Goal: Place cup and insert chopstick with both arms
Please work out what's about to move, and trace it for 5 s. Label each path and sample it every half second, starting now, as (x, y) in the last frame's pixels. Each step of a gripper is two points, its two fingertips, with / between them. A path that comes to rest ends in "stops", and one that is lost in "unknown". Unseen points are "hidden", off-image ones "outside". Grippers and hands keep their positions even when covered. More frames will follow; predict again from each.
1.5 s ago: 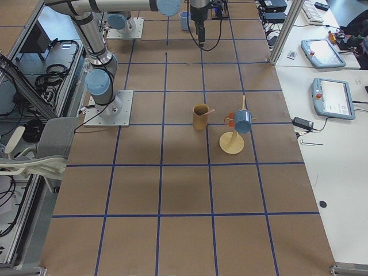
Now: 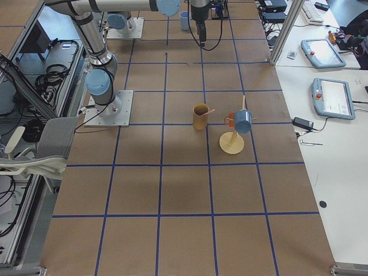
light blue cup: (185, 21) (185, 21) (185, 21) (185, 21) (185, 21) (185, 21) (185, 21) (185, 21) (186, 21) (187, 22) (190, 28)
robot's left gripper: outside outside outside outside outside/(192, 3) (186, 3)/(187, 10) (185, 7)/(186, 13) (185, 12)/(186, 17) (185, 17)/(185, 20) (187, 18)/(187, 19) (190, 23)/(190, 24)
robot's right gripper: (200, 35)/(202, 47) (201, 35)/(203, 46) (201, 35)/(204, 46) (201, 35)/(204, 46) (202, 35)/(204, 46) (202, 35)/(204, 46) (203, 35)/(205, 46) (203, 35)/(206, 47) (203, 35)/(206, 47) (206, 39)/(207, 52) (205, 61)/(202, 74)

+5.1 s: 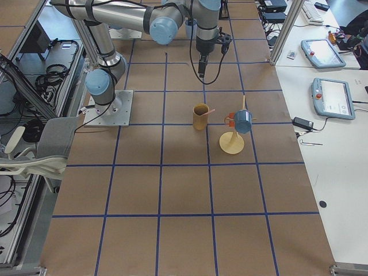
light blue cup: (191, 29) (198, 38) (205, 46) (206, 52) (206, 54) (206, 54) (206, 55) hidden hidden hidden hidden
pink chopstick: (205, 114) (205, 114) (205, 114) (205, 114) (205, 114) (205, 114) (205, 114) (205, 114) (205, 113) (205, 112) (201, 107)
robot's left gripper: (190, 25)/(190, 25) (196, 34)/(196, 35) (204, 44)/(204, 44) (205, 49)/(206, 49) (204, 50)/(204, 51) (204, 50)/(204, 51) (209, 35)/(212, 40) (214, 6)/(215, 13) outside outside outside
robot's right gripper: (205, 64)/(202, 77) (211, 80)/(206, 93) (208, 101)/(202, 114) (212, 105)/(207, 117) (215, 107)/(212, 116) (216, 108)/(213, 115) (215, 110)/(214, 113) (216, 110)/(215, 112) (218, 106)/(218, 107) (219, 104)/(219, 105) (217, 100)/(216, 102)

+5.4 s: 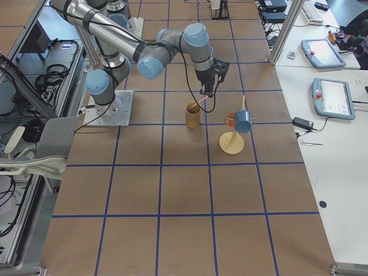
pink chopstick: (197, 103) (195, 91) (205, 73) (214, 56) (221, 42) (218, 40) (215, 38) (214, 42) (214, 49) stops
robot's right gripper: (211, 95)/(211, 97) (209, 84)/(208, 86) (214, 64)/(214, 66) (226, 41)/(225, 42) (232, 25)/(232, 26) (225, 19)/(225, 20) (223, 21)/(223, 22) (221, 26)/(220, 27) (220, 25)/(220, 27) (225, 15)/(222, 23) (224, 26)/(221, 35)

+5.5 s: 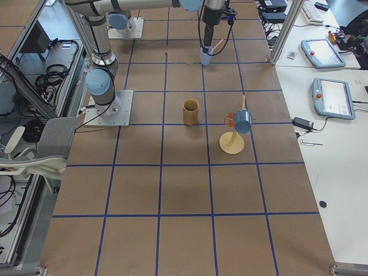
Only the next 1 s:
robot's right gripper: (206, 43)/(205, 53) (198, 36)/(200, 49) (195, 40)/(196, 52)

